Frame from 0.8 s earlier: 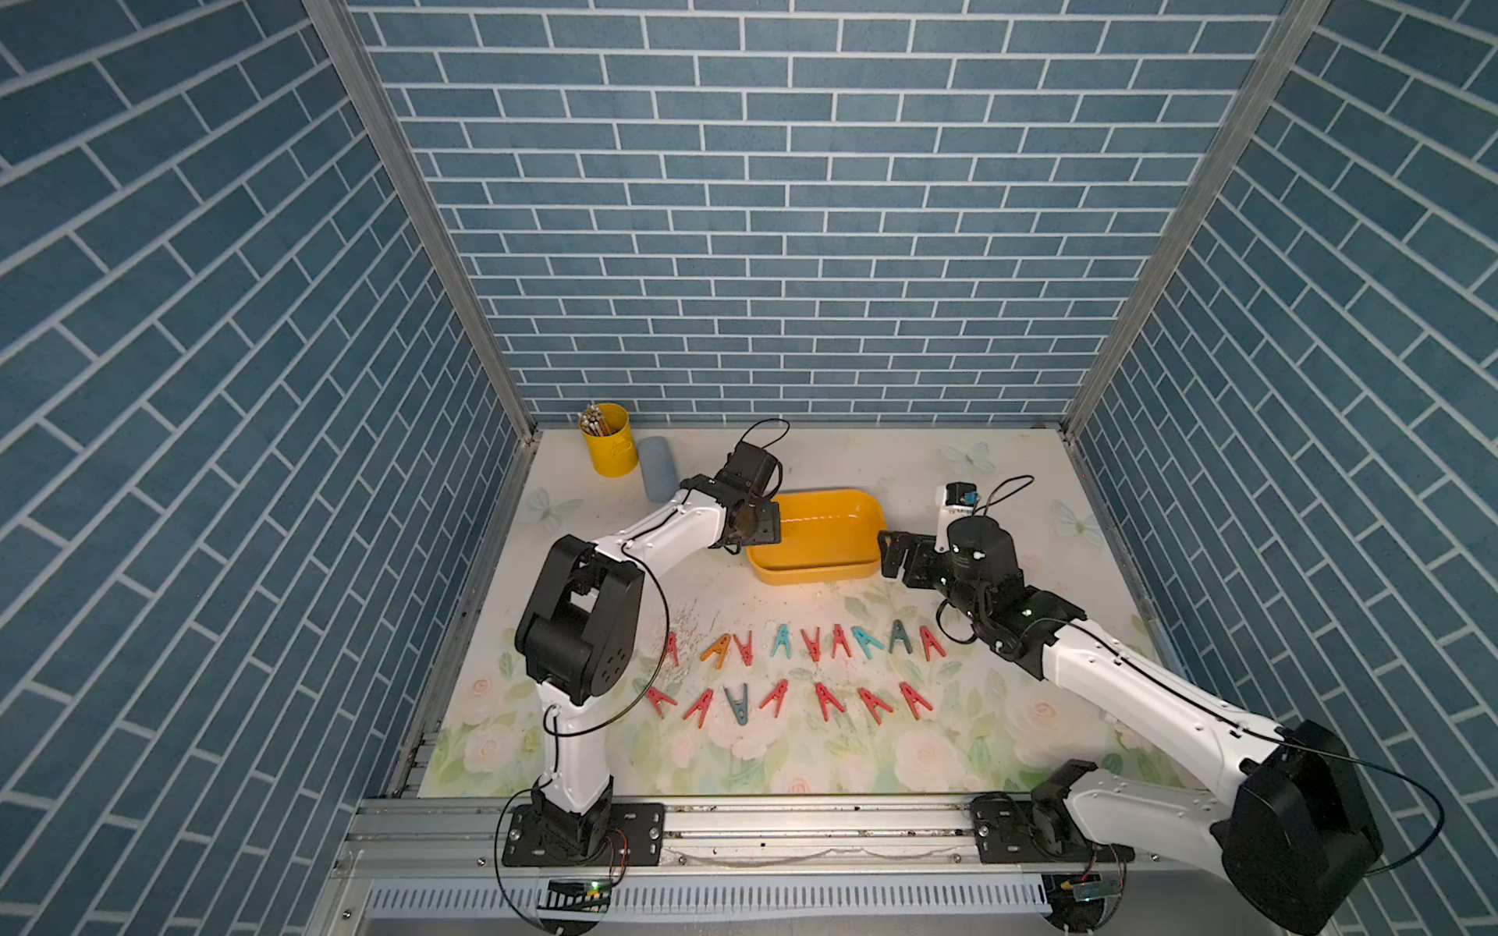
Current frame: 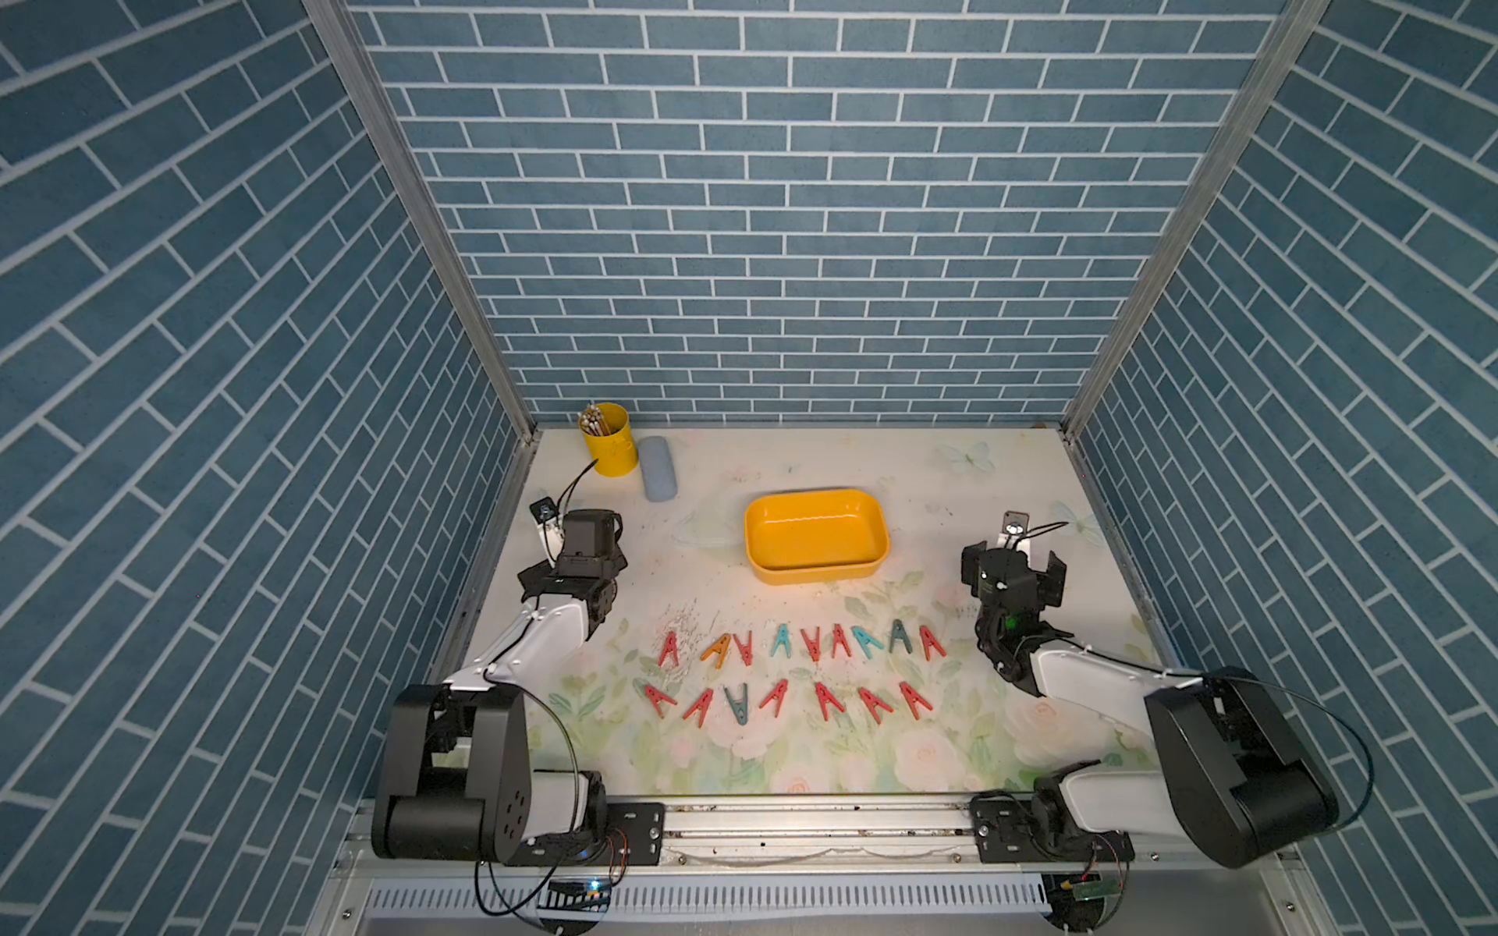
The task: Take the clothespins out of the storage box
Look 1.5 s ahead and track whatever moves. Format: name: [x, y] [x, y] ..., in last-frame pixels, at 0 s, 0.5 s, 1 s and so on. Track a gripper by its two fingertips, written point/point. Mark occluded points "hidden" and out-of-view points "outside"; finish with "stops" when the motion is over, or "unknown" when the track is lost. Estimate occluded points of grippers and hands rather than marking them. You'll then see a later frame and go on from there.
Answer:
robot's left gripper: [540, 574]/[595, 545] [542, 576]/[599, 553] [567, 558]/[626, 547] [570, 550]/[629, 541]

